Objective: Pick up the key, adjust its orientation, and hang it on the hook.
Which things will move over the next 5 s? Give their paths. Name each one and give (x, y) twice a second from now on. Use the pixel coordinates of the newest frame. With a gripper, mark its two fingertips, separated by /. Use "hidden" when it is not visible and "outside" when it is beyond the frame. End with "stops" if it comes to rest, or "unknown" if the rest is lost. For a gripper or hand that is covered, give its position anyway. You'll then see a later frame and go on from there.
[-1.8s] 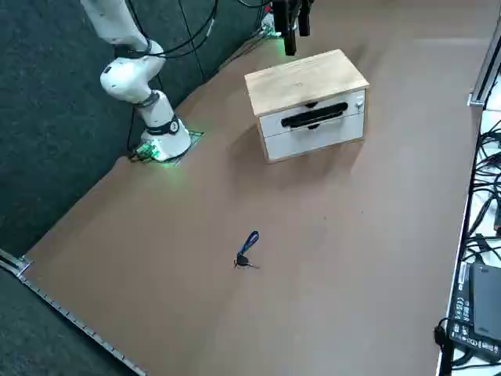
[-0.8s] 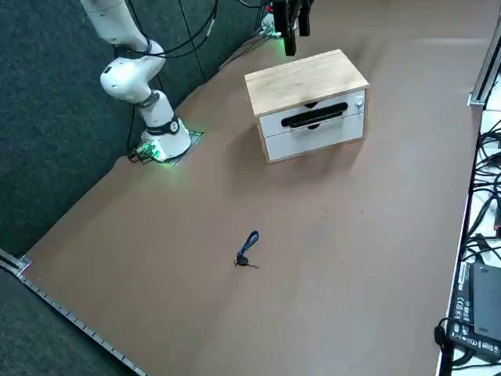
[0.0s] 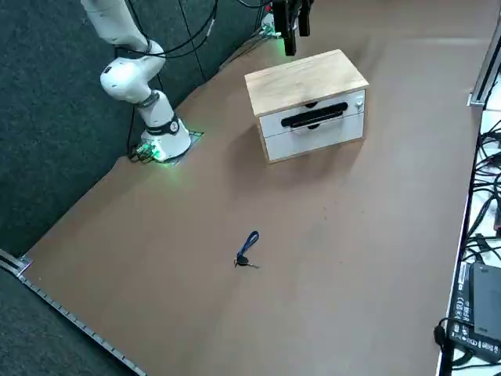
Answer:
gripper: (290, 55)/(304, 37) (289, 58)/(304, 39) (282, 86)/(300, 66) (264, 107)/(292, 88) (242, 119)/(280, 106) (226, 142)/(267, 138) (230, 172)/(267, 176) (228, 202)/(260, 210) (235, 222)/(264, 230) (237, 228)/(265, 237) (238, 233)/(265, 242)

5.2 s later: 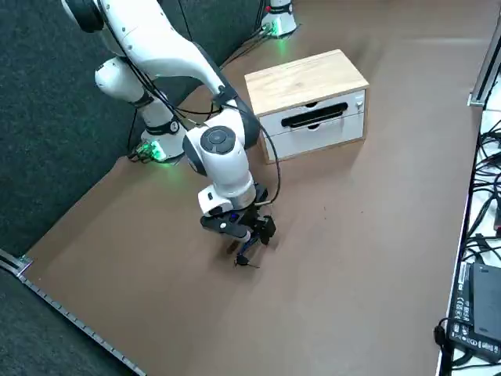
key with blue cord loop: (247, 251) (247, 251) (247, 251) (247, 251) (247, 251) (247, 251) (247, 250) (250, 242) (254, 235) (266, 216) (281, 199)
gripper: (238, 233)/(265, 242) (238, 234)/(264, 243) (238, 237)/(261, 245) (238, 242)/(253, 247) (237, 242)/(252, 247) (240, 240)/(254, 245) (248, 240)/(252, 241) (254, 236)/(255, 237) (258, 224)/(259, 224) (262, 207)/(263, 207) (272, 186)/(273, 186)

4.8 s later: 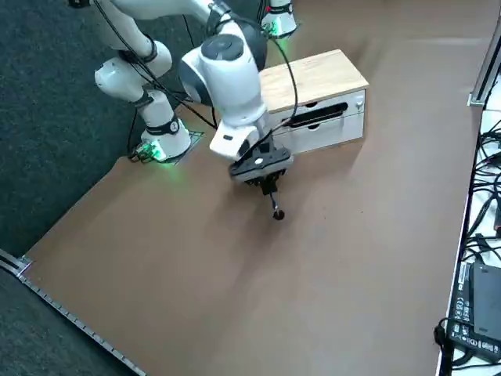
key with blue cord loop: (275, 204) (292, 190) (308, 178) (322, 168) (337, 158) (348, 149) (354, 141) (354, 136) (354, 130) (353, 127) (352, 126)
gripper: (268, 191)/(270, 191) (280, 181)/(282, 180) (293, 173)/(294, 172) (306, 168)/(306, 167) (325, 164)/(325, 163) (341, 156)/(340, 156) (349, 145)/(348, 144) (351, 139)/(350, 138) (351, 135)/(350, 135) (348, 132)/(347, 132) (348, 130)/(347, 129)

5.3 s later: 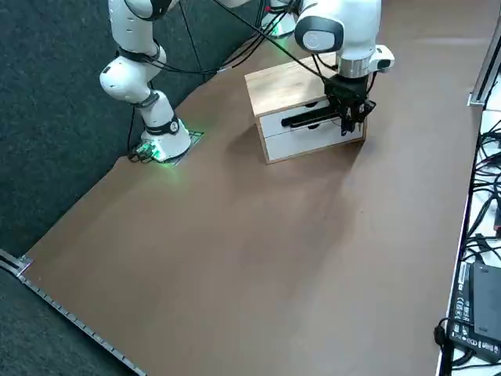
gripper: (348, 129)/(347, 129) (348, 130)/(347, 129) (347, 130)/(346, 130) (347, 130)/(346, 130) (346, 132)/(345, 131) (353, 133)/(342, 128) (363, 133)/(337, 123) (368, 130)/(341, 120) (371, 125)/(343, 114) (359, 103)/(336, 88) (337, 77)/(324, 58)

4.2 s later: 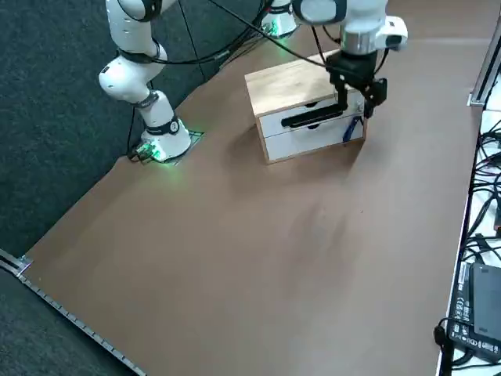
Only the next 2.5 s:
gripper: (368, 116)/(341, 103) (349, 89)/(330, 71) (324, 69)/(317, 49) (293, 53)/(302, 34) (277, 52)/(291, 35) (273, 58)/(288, 40)

